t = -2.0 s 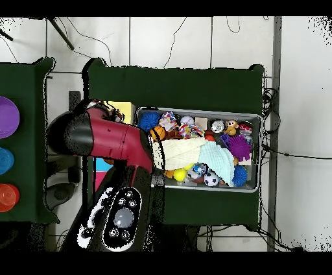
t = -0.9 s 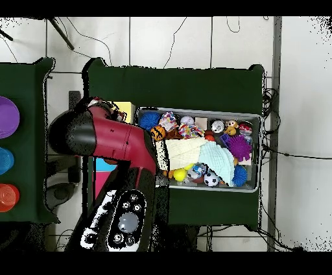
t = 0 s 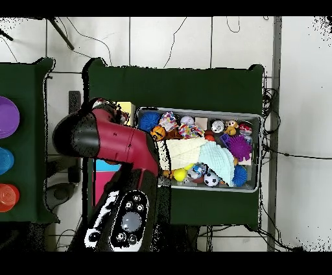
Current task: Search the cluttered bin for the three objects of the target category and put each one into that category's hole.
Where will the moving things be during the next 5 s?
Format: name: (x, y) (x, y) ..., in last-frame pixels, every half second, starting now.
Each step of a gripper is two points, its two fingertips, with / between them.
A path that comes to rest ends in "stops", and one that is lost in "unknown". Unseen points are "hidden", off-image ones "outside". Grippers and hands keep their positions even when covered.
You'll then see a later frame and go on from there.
gripper: (118, 105)/(118, 105) (120, 105)/(120, 105) (115, 110)/(115, 110) (118, 110)/(118, 110) (125, 103)/(125, 103) (118, 105)/(118, 105) (114, 106)/(114, 106) (116, 108)/(116, 108) (121, 111)/(121, 111) (126, 114)/(126, 114) (132, 111)/(132, 111)

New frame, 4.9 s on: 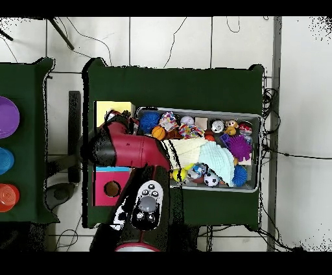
gripper: (130, 112)/(130, 112) (129, 110)/(129, 110) (110, 116)/(110, 116) (102, 134)/(102, 134) (99, 144)/(99, 144) (105, 145)/(105, 145) (116, 136)/(116, 136) (121, 121)/(121, 121) (112, 117)/(112, 117) (108, 117)/(108, 117) (106, 122)/(106, 122)

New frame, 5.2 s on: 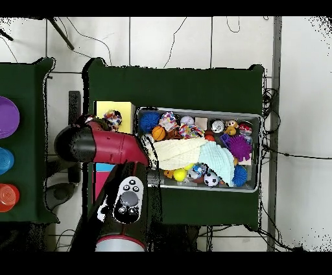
gripper: (107, 121)/(107, 121) (112, 121)/(112, 121) (116, 119)/(116, 119) (118, 115)/(118, 115) (113, 120)/(113, 120) (108, 121)/(108, 121) (107, 115)/(107, 115) (121, 109)/(121, 109) (146, 113)/(146, 113) (162, 121)/(162, 121) (166, 126)/(166, 126)

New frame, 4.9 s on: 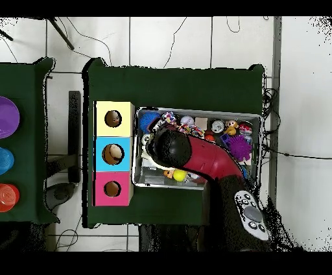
gripper: (165, 126)/(165, 126) (163, 127)/(163, 127) (161, 127)/(161, 127) (160, 130)/(160, 130) (151, 134)/(161, 140) (156, 134)/(166, 140) (167, 126)/(177, 132) (172, 118)/(182, 124) (171, 117)/(180, 122) (166, 112)/(176, 117) (163, 104)/(173, 109)

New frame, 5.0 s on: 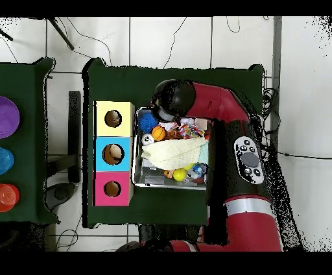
gripper: (163, 104)/(173, 109) (165, 97)/(175, 102) (165, 97)/(175, 102) (166, 94)/(176, 99) (170, 96)/(179, 102) (169, 102)/(178, 107) (167, 107)/(177, 111) (168, 106)/(177, 111) (166, 109)/(175, 113) (163, 112)/(172, 117) (162, 111)/(171, 116)

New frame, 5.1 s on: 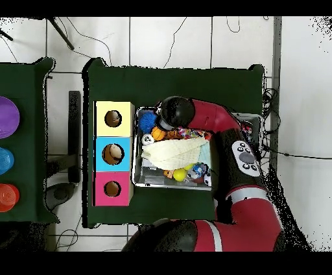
gripper: (162, 111)/(170, 116) (163, 111)/(172, 116) (163, 110)/(172, 115) (161, 110)/(170, 114) (163, 111)/(172, 115) (164, 115)/(173, 119) (165, 116)/(173, 120) (168, 119)/(168, 119) (168, 119)/(168, 119) (166, 120)/(166, 120) (165, 124)/(165, 124)

